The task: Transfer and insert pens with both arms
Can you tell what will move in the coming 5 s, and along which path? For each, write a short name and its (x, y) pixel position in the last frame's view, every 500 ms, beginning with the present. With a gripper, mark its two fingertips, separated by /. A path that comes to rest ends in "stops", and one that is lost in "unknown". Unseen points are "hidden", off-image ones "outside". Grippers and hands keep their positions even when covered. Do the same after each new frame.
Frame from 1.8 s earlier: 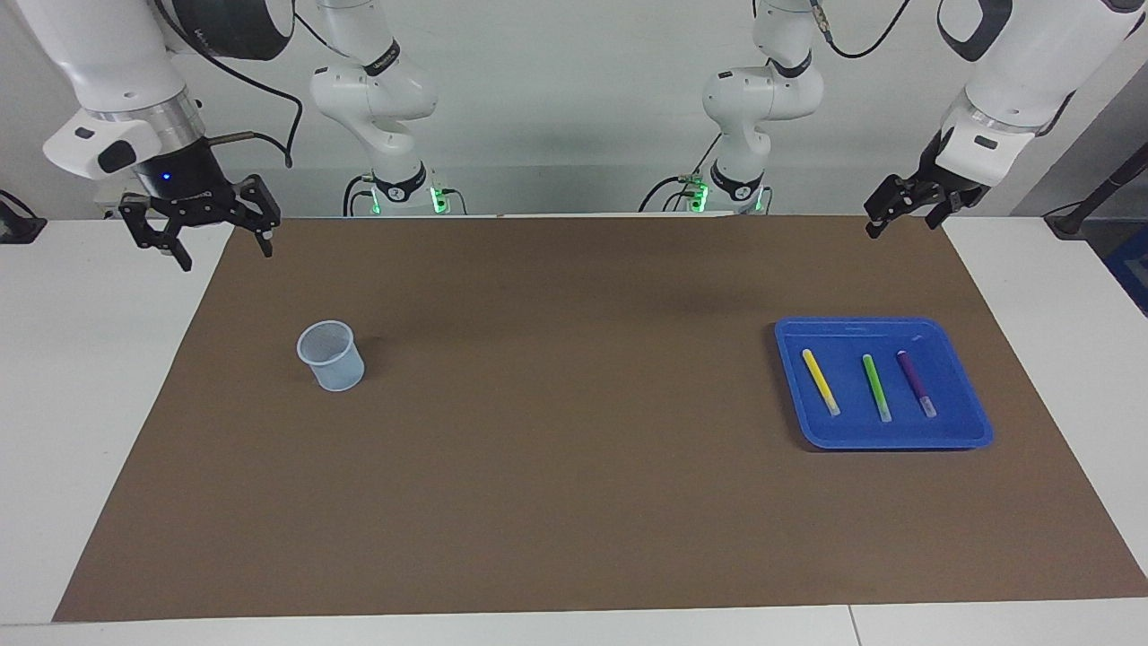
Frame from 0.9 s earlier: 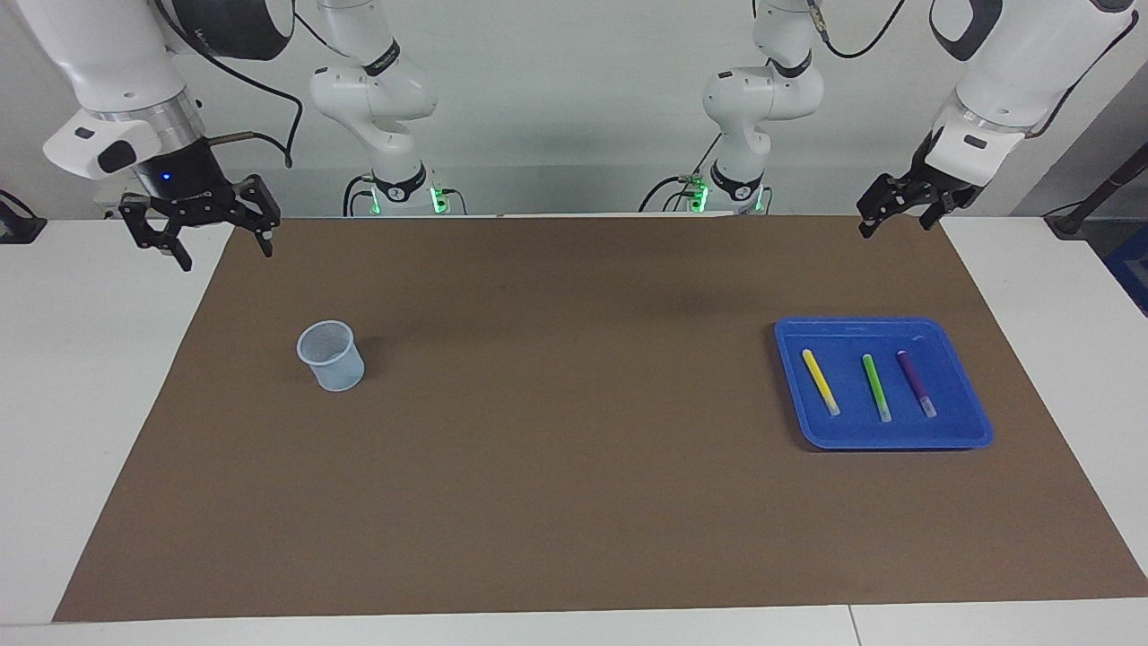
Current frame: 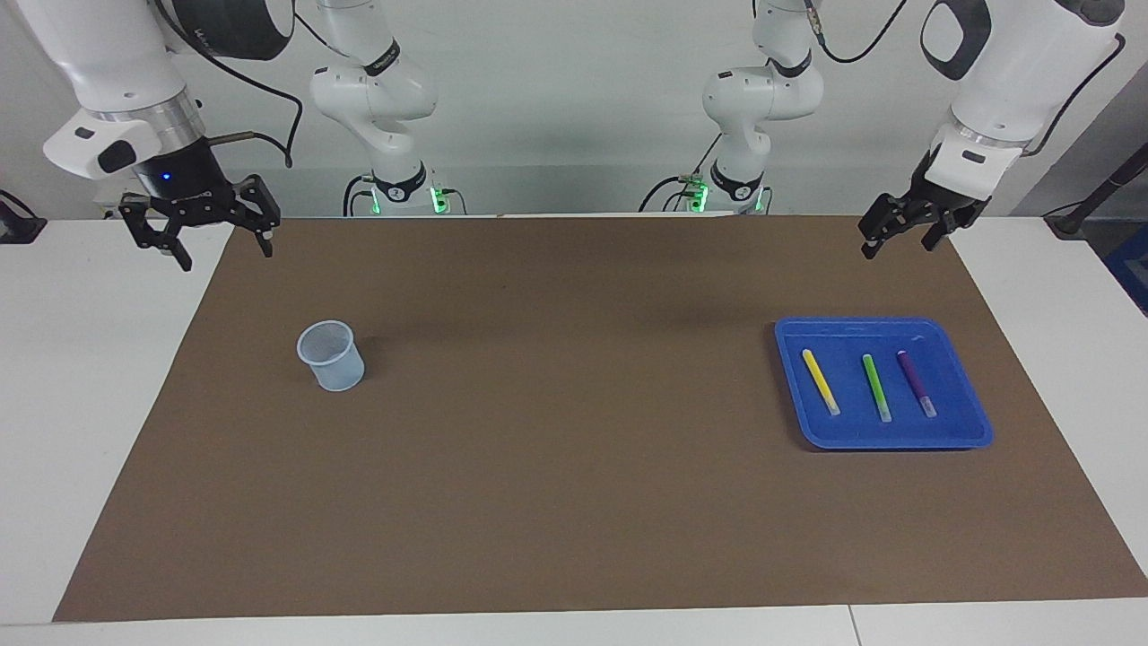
yellow pen: (820, 382) (820, 382) (820, 382) (820, 382) (820, 382) (819, 382) (819, 380) (834, 364) (819, 337) (718, 317) (626, 306)
robot's left gripper: (871, 254)/(927, 246) (872, 337)/(925, 327) (840, 384)/(888, 376) (817, 390)/(860, 380) (815, 391)/(849, 383) (815, 393)/(834, 388) (817, 392)/(825, 390) (836, 374)/(844, 371) (824, 346)/(829, 341) (721, 328)/(724, 321) (633, 318)/(634, 310)
robot's right gripper: (190, 267)/(265, 254) (190, 267)/(265, 254) (193, 267)/(268, 254) (232, 269)/(305, 252) (242, 271)/(314, 252) (246, 272)/(317, 252) (272, 269)/(340, 246) (329, 261)/(392, 238) (402, 262)/(457, 237) (470, 274)/(519, 247) (514, 282)/(558, 255)

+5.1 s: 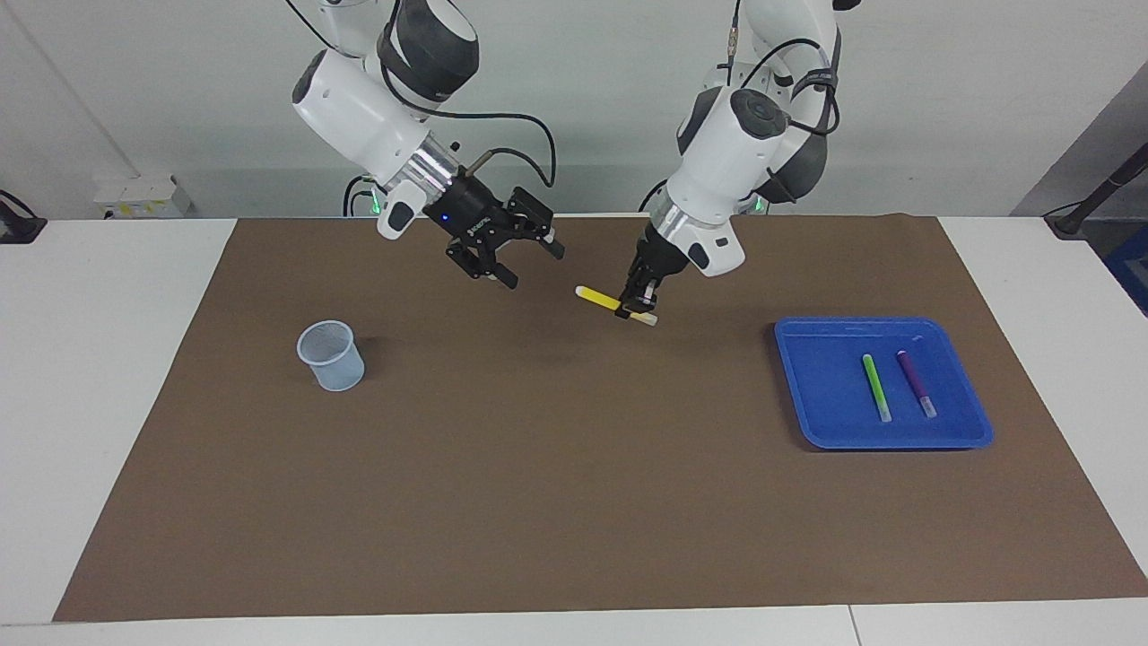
yellow pen: (615, 305) (589, 290) (575, 286) (577, 287) (579, 291) (579, 294) (578, 295) (536, 304) (446, 312) (388, 312) (346, 314)
robot's left gripper: (622, 316)/(623, 309) (592, 300)/(592, 293) (579, 293)/(578, 286) (581, 295)/(580, 288) (587, 302)/(585, 295) (585, 304)/(584, 297) (585, 304)/(584, 297) (610, 313)/(602, 274) (688, 309)/(692, 271) (777, 304)/(796, 271) (826, 297)/(857, 269)
robot's right gripper: (517, 284)/(560, 256) (526, 307)/(565, 285) (550, 312)/(580, 295) (552, 310)/(581, 294) (542, 302)/(573, 282) (557, 294)/(570, 286) (559, 293)/(569, 286) (519, 304)/(530, 297) (433, 314)/(445, 309) (374, 314)/(387, 311) (337, 314)/(351, 312)

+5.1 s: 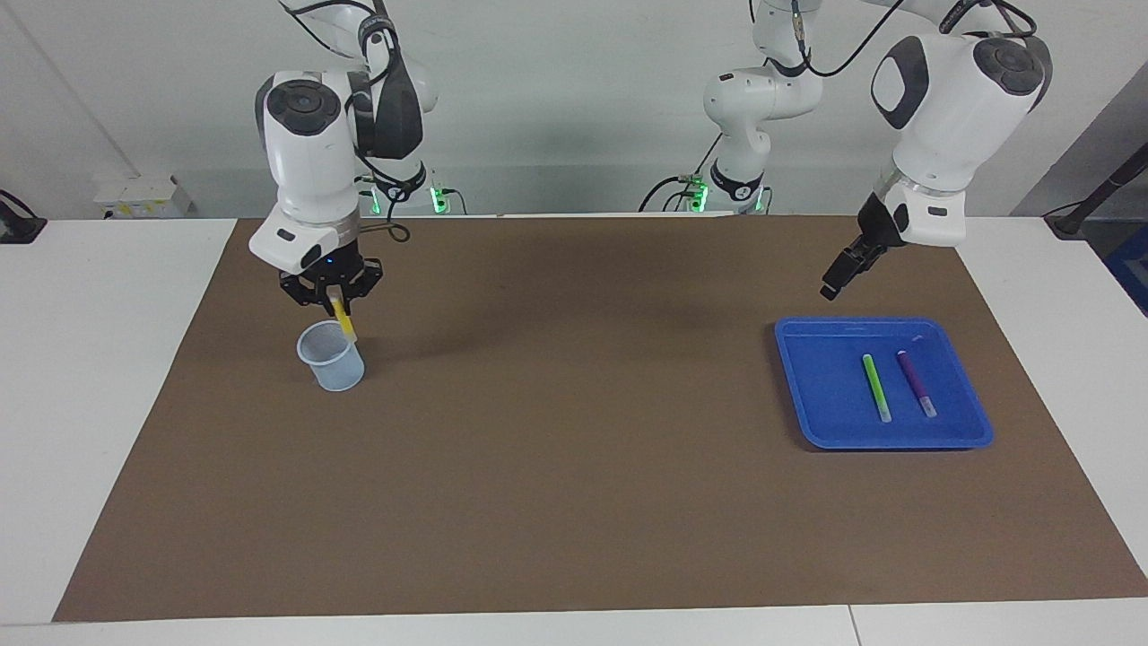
yellow pen: (341, 314) (318, 320) (322, 333) (321, 340) (318, 351) stops
green pen: (877, 388) (877, 388) (877, 388) (877, 388) (877, 388) (873, 389) (869, 383) (853, 362) (784, 336) (681, 312) (593, 290)
robot's left gripper: (829, 295)/(861, 268) (907, 279)/(956, 269) (901, 338)/(954, 330) (869, 389)/(917, 384) (856, 394)/(903, 390) (862, 395)/(889, 393) (865, 394)/(873, 393) (863, 372)/(871, 369) (785, 347)/(789, 341) (680, 323)/(682, 316) (596, 300)/(595, 293)
robot's right gripper: (331, 314)/(345, 312) (307, 316)/(320, 315) (311, 329)/(324, 327) (309, 330)/(322, 328) (290, 329)/(338, 324) (299, 328)/(347, 321) (334, 309)/(381, 301) (374, 301)/(418, 288) (420, 290)/(457, 270) (469, 280)/(503, 254) (515, 270)/(546, 243)

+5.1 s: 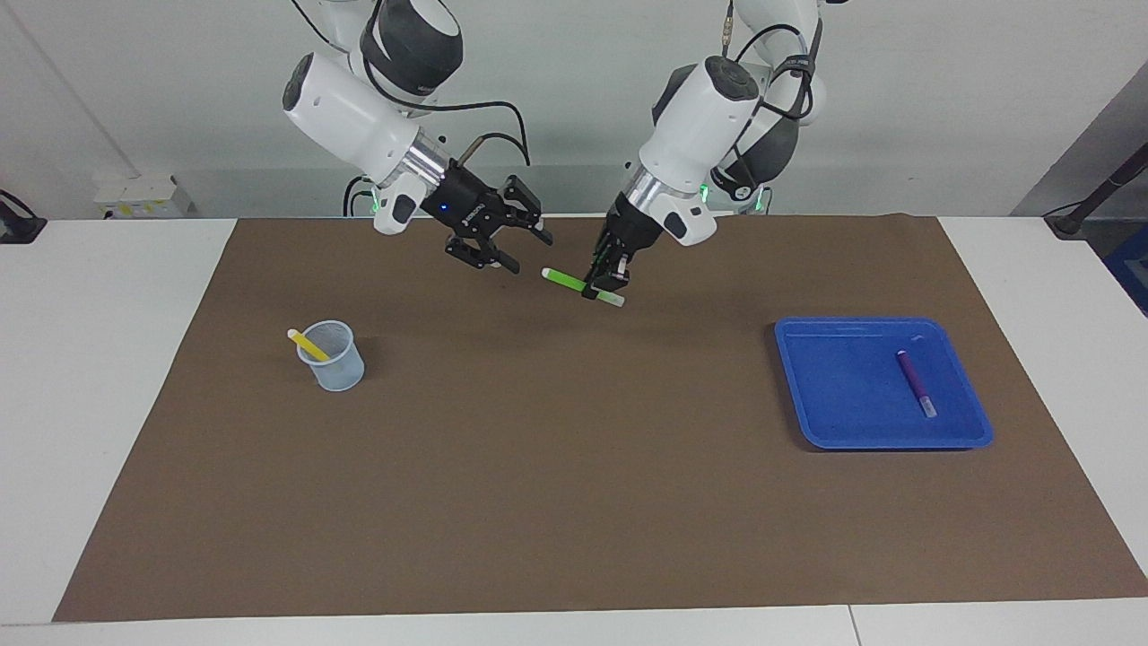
green pen: (583, 287) (554, 271) (558, 265) (563, 264) (563, 264) (566, 265) (565, 266) (550, 270) (531, 279) (470, 298) (401, 311)
robot's left gripper: (586, 296)/(586, 289) (558, 281)/(558, 274) (561, 275)/(561, 268) (565, 273)/(565, 266) (566, 273)/(565, 266) (569, 275)/(569, 268) (569, 275)/(568, 269) (566, 275)/(565, 268) (594, 287)/(587, 252) (682, 293)/(684, 254) (802, 302)/(804, 264)
robot's right gripper: (520, 269)/(551, 243) (532, 271)/(563, 245) (531, 274)/(564, 247) (545, 270)/(549, 267) (544, 272)/(554, 264) (544, 272)/(558, 261) (548, 269)/(558, 261) (545, 268)/(556, 260) (516, 281)/(527, 274) (455, 301)/(467, 295) (387, 312)/(401, 308)

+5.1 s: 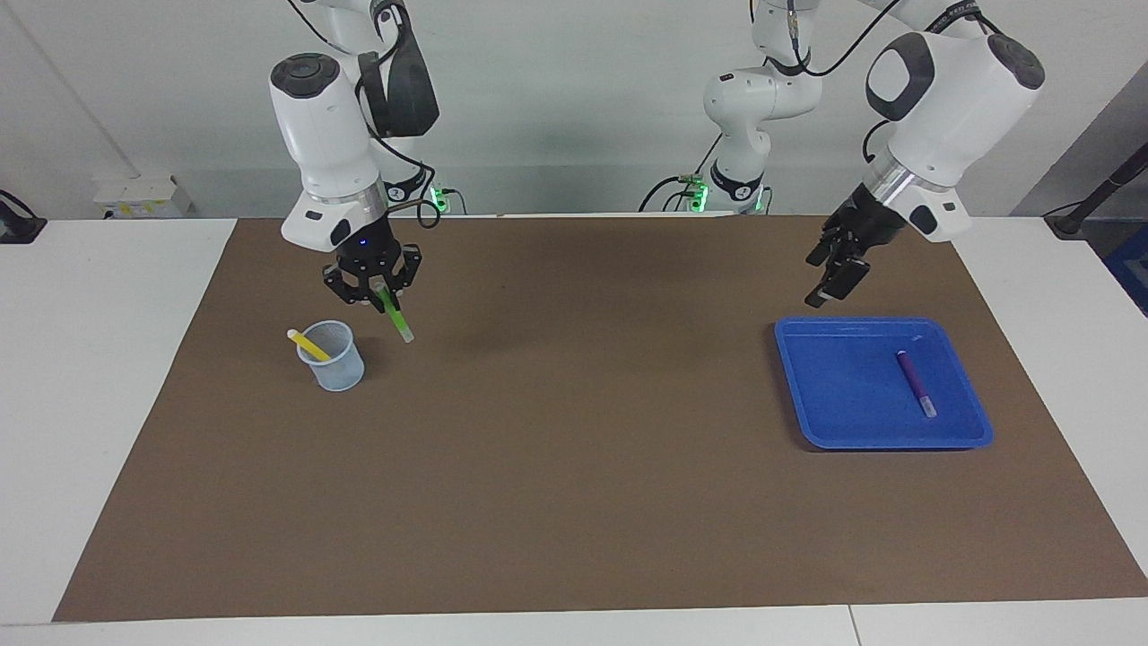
green pen: (393, 312) (352, 315) (322, 319) (322, 325) (328, 338) (330, 348) stops
purple pen: (917, 384) (917, 384) (917, 384) (917, 384) (917, 384) (917, 384) (917, 384) (912, 383) (917, 380) (912, 380) (895, 373)
robot's left gripper: (814, 303)/(814, 265) (858, 312)/(850, 275) (899, 308)/(907, 277) (903, 331)/(942, 312) (913, 371)/(962, 361) (907, 396)/(953, 388) (896, 399)/(936, 392) (911, 398)/(922, 396) (917, 394)/(928, 392) (916, 395)/(927, 393) (896, 394)/(905, 390)
robot's right gripper: (381, 312)/(395, 308) (343, 315)/(358, 312) (305, 318)/(320, 316) (311, 322)/(325, 320) (316, 333)/(330, 330) (316, 350)/(329, 348) (317, 352)/(330, 350) (298, 352)/(347, 342) (290, 335)/(348, 324) (291, 313)/(350, 303) (314, 282)/(373, 270)

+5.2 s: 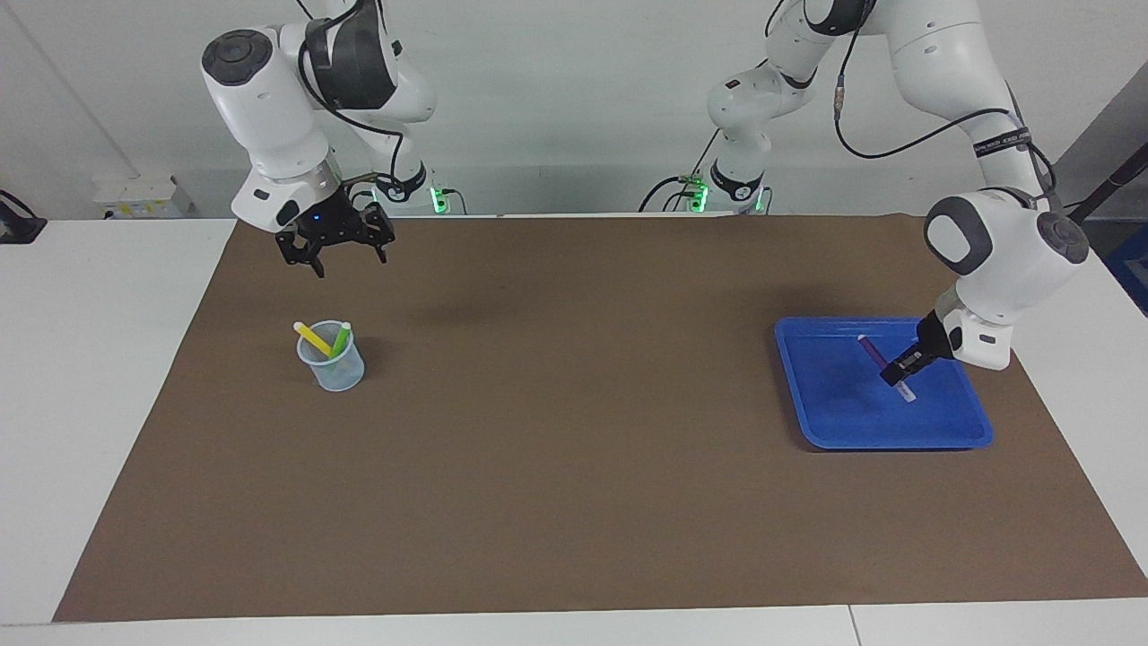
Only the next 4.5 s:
purple pen: (886, 368) (841, 332) (770, 314) (707, 295) (664, 281) (629, 269) (606, 251) (600, 242) stops
robot's left gripper: (889, 384)/(897, 379) (844, 349)/(848, 342) (770, 335)/(772, 326) (721, 310)/(721, 301) (662, 303)/(662, 293) (638, 287)/(638, 278) (614, 270)/(615, 261) (608, 260)/(610, 251) (602, 254)/(604, 245) (602, 254)/(604, 245)
robot's right gripper: (324, 274)/(382, 260) (386, 255)/(439, 235) (454, 243)/(502, 214) (492, 234)/(538, 200) (528, 224)/(572, 191) (540, 228)/(583, 196) (553, 227)/(588, 202) (556, 231)/(586, 209) (561, 233)/(590, 212) (570, 229)/(590, 215)

